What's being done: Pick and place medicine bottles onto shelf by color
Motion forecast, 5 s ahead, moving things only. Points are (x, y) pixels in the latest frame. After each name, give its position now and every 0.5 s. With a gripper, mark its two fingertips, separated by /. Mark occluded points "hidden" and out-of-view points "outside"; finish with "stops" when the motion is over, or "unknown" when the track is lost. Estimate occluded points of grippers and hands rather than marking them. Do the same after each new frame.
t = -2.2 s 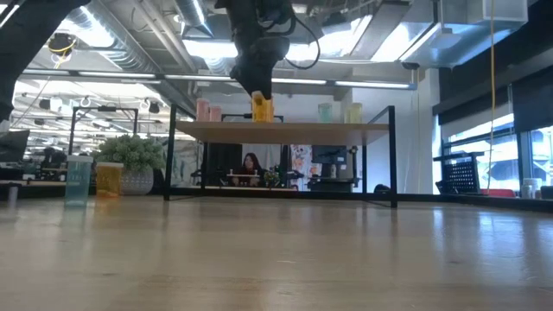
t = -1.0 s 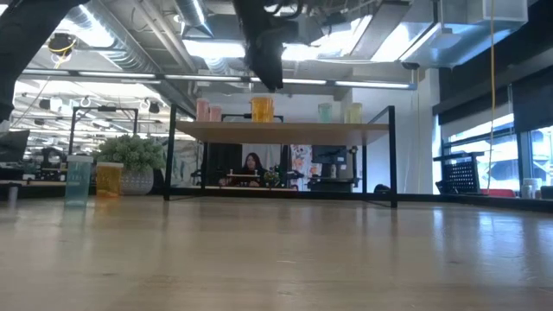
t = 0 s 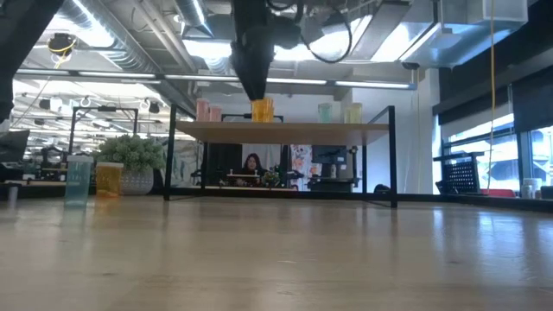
robot's left gripper: (255, 99)/(260, 98) (258, 111)/(263, 113) (257, 113)/(263, 114) (231, 76)/(241, 63) (173, 39)/(186, 21) (143, 10)/outside (94, 14)/outside (90, 13)/outside (109, 14)/outside (124, 22)/outside (136, 29)/(139, 10)

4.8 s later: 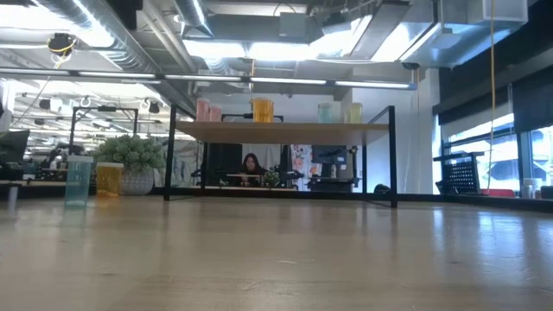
robot's left gripper: (133, 28)/(136, 7) (138, 29)/(140, 10) (143, 27)/(144, 8) (153, 24)/(151, 2) (153, 23)/(152, 1) (154, 23)/(153, 1) stops

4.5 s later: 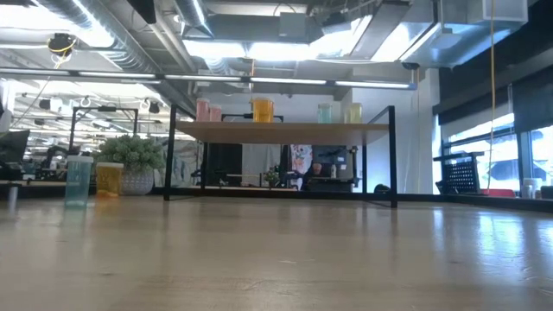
pink medicine bottle: hidden hidden hidden (549, 129) (402, 135) (345, 149) (348, 166) (350, 184) stops
robot's left gripper: (153, 21)/outside (153, 21)/outside (153, 21)/outside (156, 21)/outside (156, 21)/outside (154, 17)/outside (154, 16)/outside (154, 16)/outside (154, 16)/outside (163, 15)/outside (229, 14)/outside
robot's right gripper: outside outside outside outside (378, 127)/(372, 133) (363, 166)/(358, 169) (366, 178)/(361, 179) (365, 177)/(358, 180) (372, 170)/(365, 174) (383, 118)/(378, 128) (385, 28)/(383, 45)

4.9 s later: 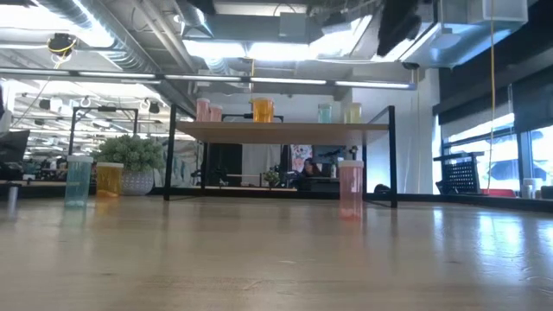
pink medicine bottle: (351, 188) (351, 188) (351, 188) (351, 188) (351, 188) (351, 188) (351, 188) (351, 188) (351, 188) (350, 186) (330, 154)
robot's left gripper: (214, 11)/outside (287, 54)/(290, 33) (329, 109)/(332, 92) (343, 121)/(344, 106) (345, 140)/(348, 130) (351, 152)/(356, 143) (348, 177)/(352, 171) (347, 180)/(351, 175) (347, 179)/(350, 176) (348, 178)/(350, 176) (330, 147)/(331, 143)
robot's right gripper: (380, 44)/(379, 60) outside/(396, 11) outside/(398, 5) stops

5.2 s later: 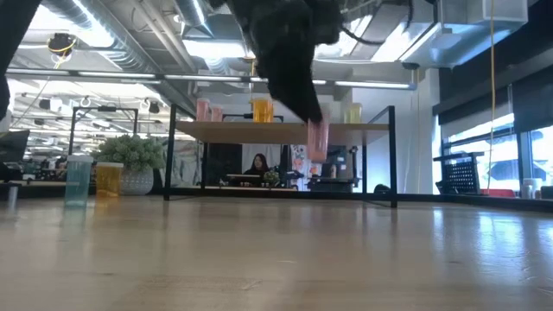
pink medicine bottle: (318, 134) (274, 114) (230, 94) (201, 87) (197, 98) (195, 100) (193, 103) stops
robot's left gripper: (316, 126)/(317, 122) (276, 66)/(278, 60) (220, 67)/(224, 65) (199, 78)/(205, 77) (200, 92)/(206, 91) (196, 94)/(203, 94) (195, 98)/(201, 98) stops

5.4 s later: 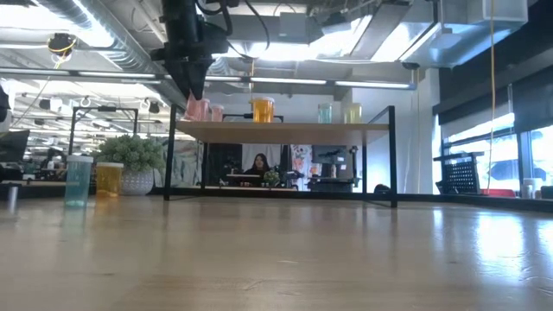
robot's left gripper: (193, 99)/(200, 100) (192, 99)/(200, 100) (193, 99)/(201, 99) (199, 94)/(207, 94) (209, 76)/(217, 76) (200, 38)/(208, 32) (143, 19)/(155, 12) outside (59, 30)/(75, 28) (71, 74)/(84, 74) (63, 113)/(73, 116)
robot's right gripper: outside/(389, 2) outside/(389, 2) outside/(389, 2) outside/(389, 2) outside/(389, 2) outside/(389, 1) outside/(388, 1) outside outside outside outside/(349, 9)

